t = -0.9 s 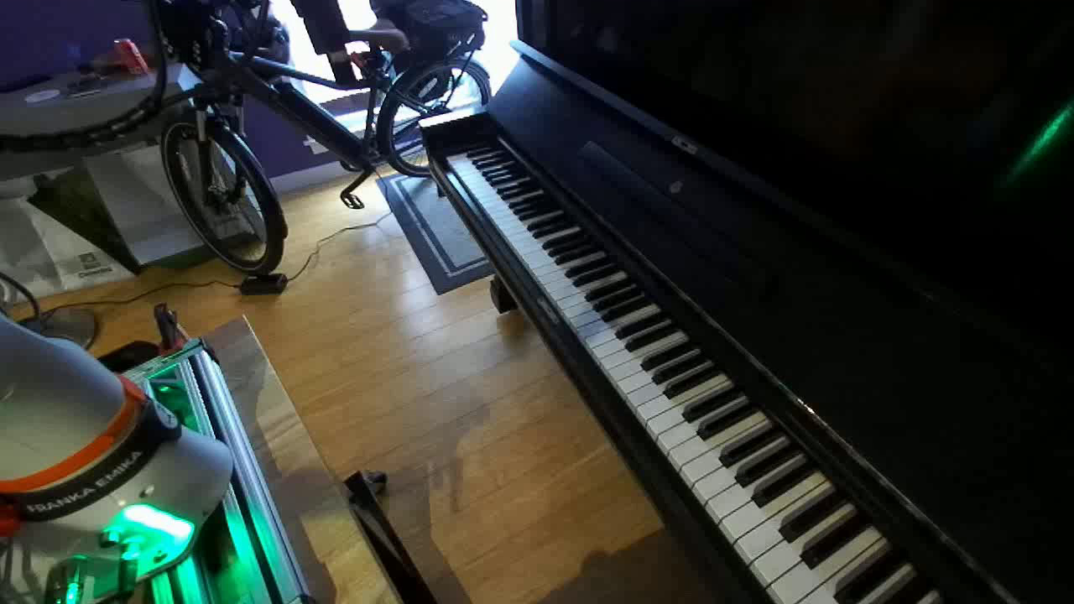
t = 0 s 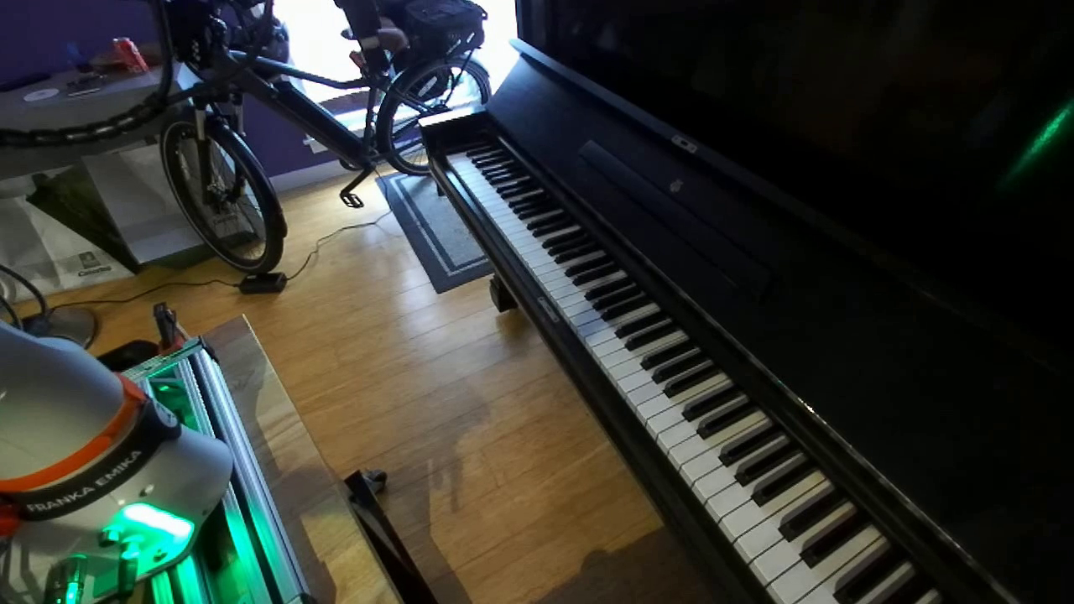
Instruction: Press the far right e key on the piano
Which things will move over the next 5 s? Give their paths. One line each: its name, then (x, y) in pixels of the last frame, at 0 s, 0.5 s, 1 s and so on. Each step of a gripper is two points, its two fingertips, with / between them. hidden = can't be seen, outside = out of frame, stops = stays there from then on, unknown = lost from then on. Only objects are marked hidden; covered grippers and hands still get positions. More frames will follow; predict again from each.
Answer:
gripper: (382, 72)/(364, 41) (491, 74)/(480, 28) (605, 151)/(614, 83) (702, 283)/(727, 210) (696, 400)/(735, 331) (707, 447)/(756, 379) (721, 443)/(767, 380) (767, 462)/(794, 436) (806, 515)/(806, 515) (810, 529)/(811, 529) (809, 558)/(810, 558)

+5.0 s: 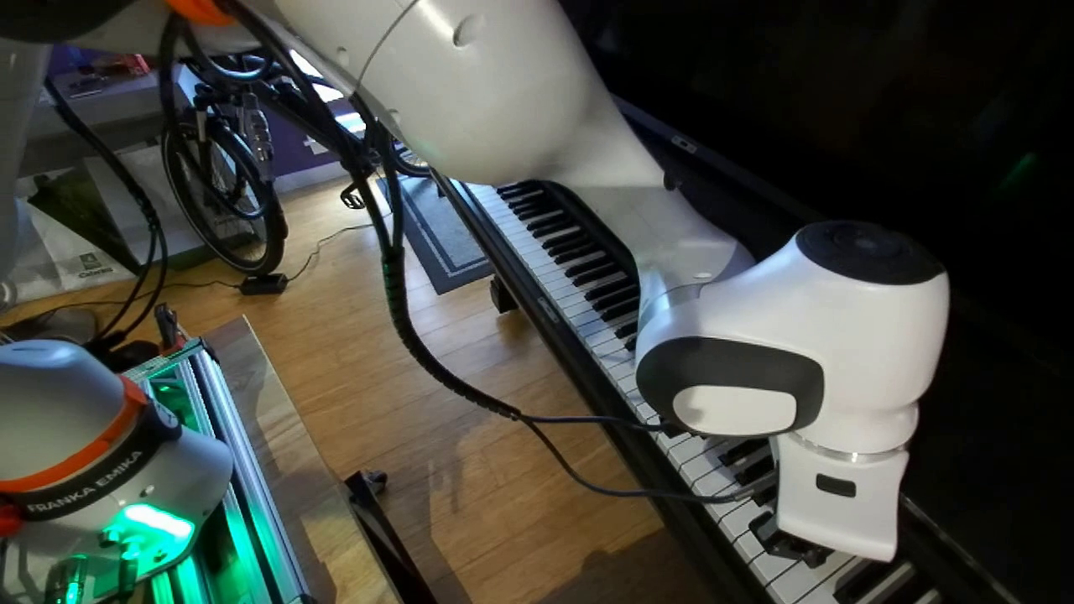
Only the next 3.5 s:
gripper: (809, 558)/(810, 558) (806, 583)/(807, 583) (808, 589)/(809, 589) (808, 590)/(808, 590) (808, 590)/(809, 589) (811, 600)/(812, 600) (741, 582)/(766, 551) (670, 584)/(713, 510)

